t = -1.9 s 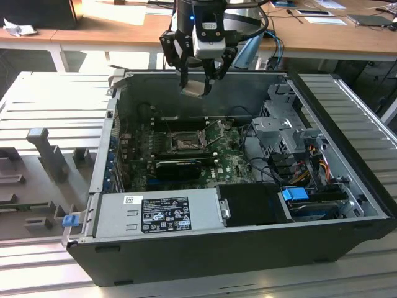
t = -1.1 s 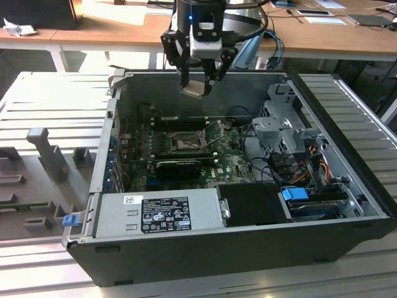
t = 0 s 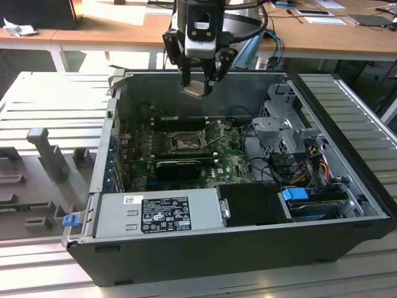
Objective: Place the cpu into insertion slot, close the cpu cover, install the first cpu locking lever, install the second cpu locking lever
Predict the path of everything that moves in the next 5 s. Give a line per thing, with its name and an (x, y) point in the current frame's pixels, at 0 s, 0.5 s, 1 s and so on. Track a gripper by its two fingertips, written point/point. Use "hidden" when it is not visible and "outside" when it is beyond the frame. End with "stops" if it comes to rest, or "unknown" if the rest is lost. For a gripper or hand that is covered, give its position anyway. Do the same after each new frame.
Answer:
silver CPU chip: (195, 89) (196, 89) (196, 89) (197, 89) (197, 90) (197, 90) (198, 91) (199, 92) (199, 93) (200, 95) (200, 98)
gripper: (206, 94)/(188, 87) (206, 95)/(189, 87) (206, 96)/(190, 87) (206, 96)/(190, 87) (206, 97)/(191, 87) (206, 97)/(192, 87) (206, 98)/(193, 87) (205, 99)/(195, 88) (205, 100)/(196, 88) (205, 103)/(197, 91) (204, 104)/(197, 91)

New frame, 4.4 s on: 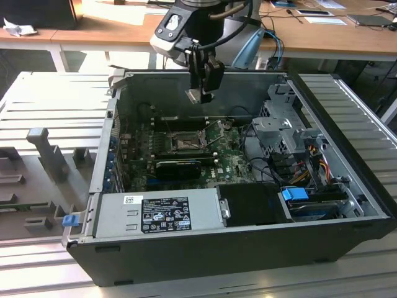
silver CPU chip: (200, 94) (200, 98) (200, 101) (200, 104) (200, 107) (200, 110) (199, 112) (199, 115) (198, 119) (196, 123) (195, 126)
gripper: (205, 102)/(197, 90) (204, 104)/(197, 91) (204, 105)/(199, 92) (202, 111)/(200, 98) (201, 115)/(200, 102) (201, 119)/(199, 105) (200, 120)/(199, 107) (200, 123)/(199, 110) (199, 126)/(198, 113) (197, 131)/(196, 118) (195, 135)/(194, 122)

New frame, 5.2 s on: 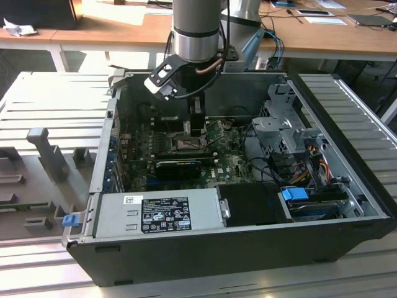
silver CPU chip: (195, 127) (193, 130) (191, 133) (189, 136) (187, 139) stops
gripper: (195, 136)/(194, 123) (193, 141)/(191, 128) (190, 144)/(188, 131) (188, 146)/(187, 133) (188, 148)/(187, 135) (188, 148)/(187, 136) (187, 149)/(186, 136) (188, 149)/(186, 135) (188, 149)/(186, 134) (188, 144)/(187, 136) (187, 139)/(187, 139)

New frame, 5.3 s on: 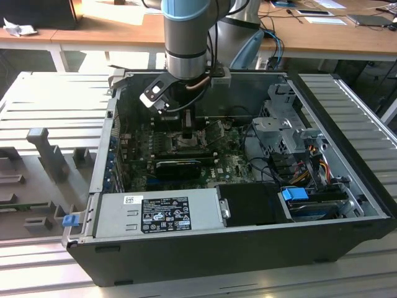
gripper: (187, 138)/(187, 138) (187, 138)/(187, 137) (188, 137)/(188, 137) (190, 135)/(190, 135) (193, 135)/(193, 134) (195, 132)/(195, 132) (196, 131)/(196, 131) (199, 131)/(199, 131) (200, 131)/(200, 131) (201, 129)/(201, 129) (202, 127)/(202, 127)

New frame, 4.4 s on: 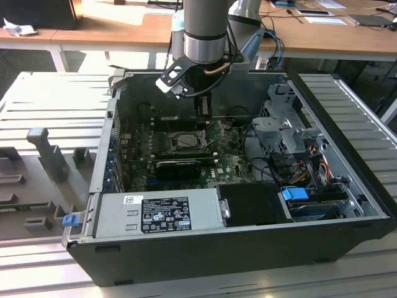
gripper: (201, 129)/(201, 129) (201, 127)/(201, 127) (205, 127)/(205, 127) (209, 127)/(209, 127) (210, 126)/(210, 126) (214, 126)/(214, 126) (221, 125)/(221, 125) (229, 125)/(229, 125) (231, 128)/(231, 128) stops

